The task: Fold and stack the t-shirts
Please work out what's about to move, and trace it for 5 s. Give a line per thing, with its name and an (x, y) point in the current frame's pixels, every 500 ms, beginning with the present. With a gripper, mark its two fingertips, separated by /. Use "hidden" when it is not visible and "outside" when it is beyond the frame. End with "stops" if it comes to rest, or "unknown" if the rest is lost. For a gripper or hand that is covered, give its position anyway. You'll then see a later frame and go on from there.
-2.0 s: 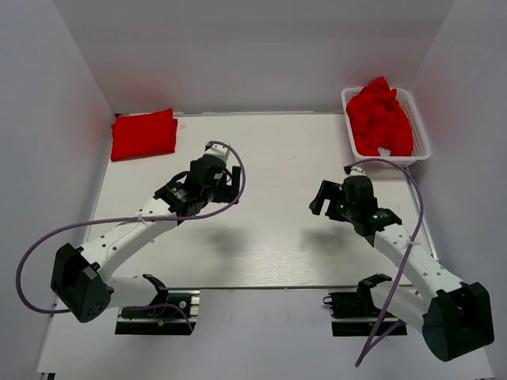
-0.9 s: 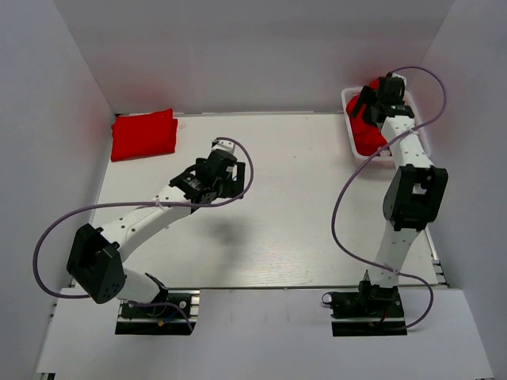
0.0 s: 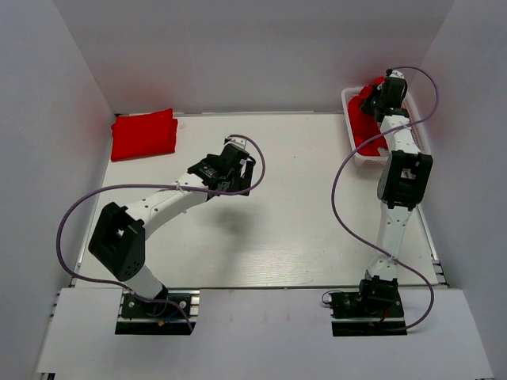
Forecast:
red t-shirt: (377, 121) (379, 112) (386, 83) (349, 97) (280, 159) (258, 188) stops
robot's left gripper: (217, 182)/(242, 187) (215, 180)/(241, 185) (206, 179)/(233, 182) (197, 181)/(225, 184) (186, 188)/(215, 188) (188, 190)/(217, 188) (198, 190)/(225, 188) (201, 182)/(228, 180) (218, 169)/(242, 169) (221, 158)/(242, 159) (239, 162)/(239, 162)
robot's right gripper: (362, 105)/(362, 105) (386, 73)/(386, 73) (411, 26)/(411, 26) (378, 10)/(378, 10) (290, 97)/(290, 97) (254, 199)/(266, 190) (265, 176)/(284, 166) (287, 184)/(310, 180) (292, 178)/(316, 180) (286, 180)/(308, 182) (287, 186)/(290, 186)

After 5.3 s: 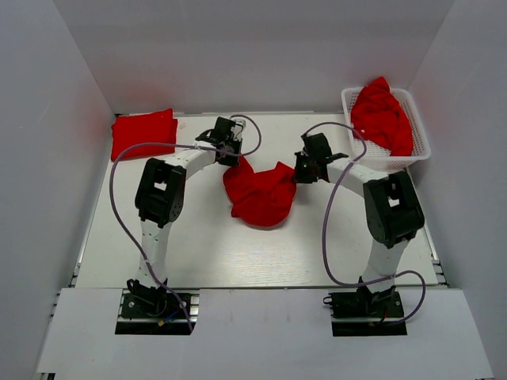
red t-shirt: (259, 192) (263, 157) (264, 169) (266, 180) (268, 175) (261, 202) (253, 211) (253, 212) (253, 212) (243, 199) (234, 185)
robot's left gripper: (236, 164)/(236, 164) (198, 119)/(198, 119) (135, 122)/(135, 122) (98, 139)/(98, 139) (79, 146)/(79, 146) (133, 123)/(133, 123) (162, 151)/(185, 146) (183, 134)/(206, 131) (216, 201)/(238, 200) (204, 198)/(226, 194) (203, 145)/(223, 145)
robot's right gripper: (293, 180)/(293, 180) (328, 144)/(328, 144) (383, 135)/(383, 135) (418, 140)/(418, 140) (441, 142)/(441, 142) (384, 130)/(384, 130) (325, 173)/(343, 176) (319, 156)/(342, 159) (309, 190)/(330, 192) (296, 194)/(314, 195) (299, 189)/(318, 190)

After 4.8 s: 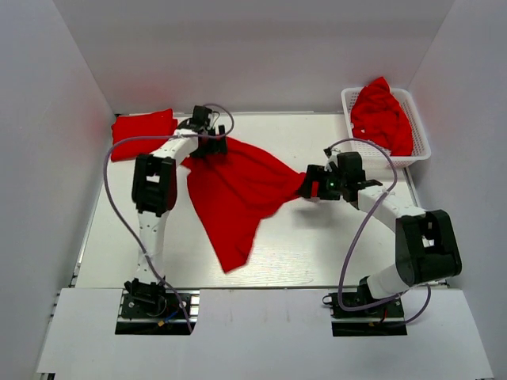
red t-shirt: (237, 190) (231, 178) (231, 174) (231, 174) (231, 174) (231, 173) (235, 166) (248, 146) (257, 133) (253, 177) (252, 213)
robot's left gripper: (203, 157)/(224, 154) (197, 157)/(220, 159) (180, 226)/(204, 220) (190, 245)/(209, 240) (204, 241)/(204, 241) (199, 223)/(199, 223) (196, 219)/(196, 219) (164, 114)/(164, 114) (86, 46)/(86, 46) outside (139, 59)/(139, 59)
robot's right gripper: (297, 192)/(316, 194) (301, 184)/(321, 185) (308, 180)/(330, 182) (311, 182)/(332, 185) (310, 177)/(332, 182) (310, 175)/(326, 181) (322, 183)/(322, 183) (347, 131)/(347, 131) (422, 95)/(422, 95) (477, 128)/(477, 128) (365, 130)/(365, 130)

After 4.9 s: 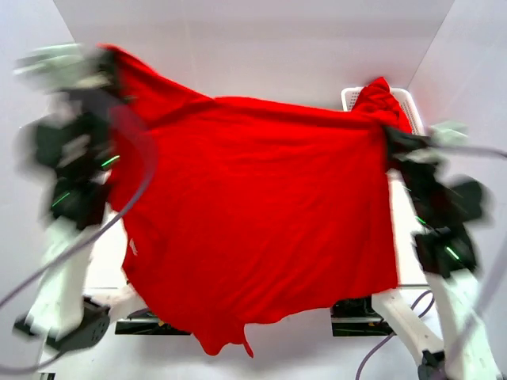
red t-shirt: (252, 207) (252, 238) (250, 233) (250, 233) (251, 234) (248, 229) (247, 225) (248, 203) (254, 185) stops
robot's left gripper: (113, 46)/(113, 46) (180, 126)/(203, 126) (178, 124)/(202, 122) (183, 184)/(207, 180) (184, 195)/(207, 189) (184, 186)/(206, 180) (187, 179)/(209, 174) (198, 150)/(219, 148) (208, 136)/(228, 135) (198, 126)/(220, 125) (183, 232)/(206, 224)
robot's right gripper: (382, 122)/(382, 122) (315, 158)/(338, 155) (309, 147)/(332, 144) (295, 173)/(316, 170) (317, 182)/(338, 185) (322, 177)/(344, 178) (309, 189)/(330, 188) (308, 168)/(329, 169) (311, 144)/(331, 144) (310, 130)/(331, 125) (326, 185)/(350, 188)

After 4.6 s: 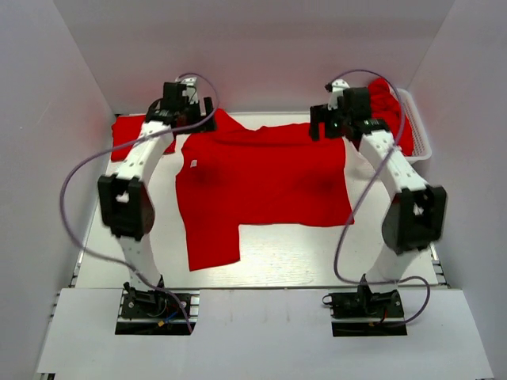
red t-shirt: (255, 182) (255, 182) (255, 182) (255, 182) (255, 182) (256, 181) (256, 181) (256, 181) (259, 185) (263, 183) (265, 178)
robot's left gripper: (194, 130)/(217, 128) (182, 243)/(205, 234) (179, 267)/(204, 256) (189, 272)/(200, 267) (196, 266)/(197, 266) (201, 251)/(201, 251) (203, 250)/(203, 250) (204, 250)/(204, 250) (203, 261)/(203, 261) (206, 249)/(206, 249) (218, 196)/(218, 196)
robot's right gripper: (310, 133)/(332, 128) (328, 186)/(353, 190) (333, 187)/(358, 193) (334, 188)/(359, 194) (335, 194)/(359, 201) (336, 204)/(360, 214) (343, 216)/(363, 228) (348, 218)/(356, 223) (352, 232)/(352, 232) (352, 241)/(352, 241) (354, 215)/(354, 215)

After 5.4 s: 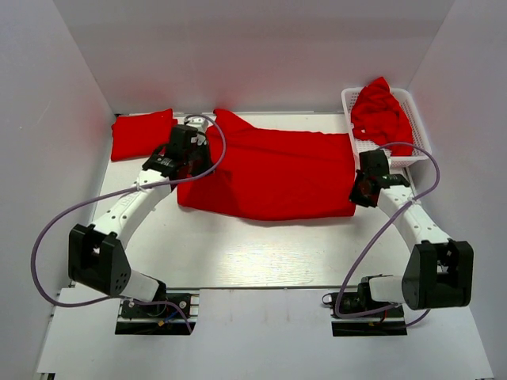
red t-shirt: (266, 170) (266, 166) (266, 164) (266, 163) (266, 163) (266, 163) (264, 169) (257, 192) (256, 203) stops
robot's left gripper: (214, 167)/(214, 167) (215, 149)/(215, 149) (213, 134)/(213, 134) (218, 136)/(218, 136) (198, 124)/(218, 129) (198, 151)/(219, 153) (198, 178)/(218, 175) (180, 233)/(203, 223) (188, 193)/(211, 186) (203, 198)/(223, 191) (203, 200)/(217, 195)
robot's right gripper: (355, 202)/(355, 202) (358, 190)/(358, 190) (359, 185)/(359, 185) (356, 182)/(356, 182) (345, 174)/(367, 181) (333, 171)/(356, 178) (319, 191)/(341, 197) (319, 212)/(340, 218) (321, 206)/(344, 211) (325, 206)/(348, 211) (326, 209)/(349, 214)

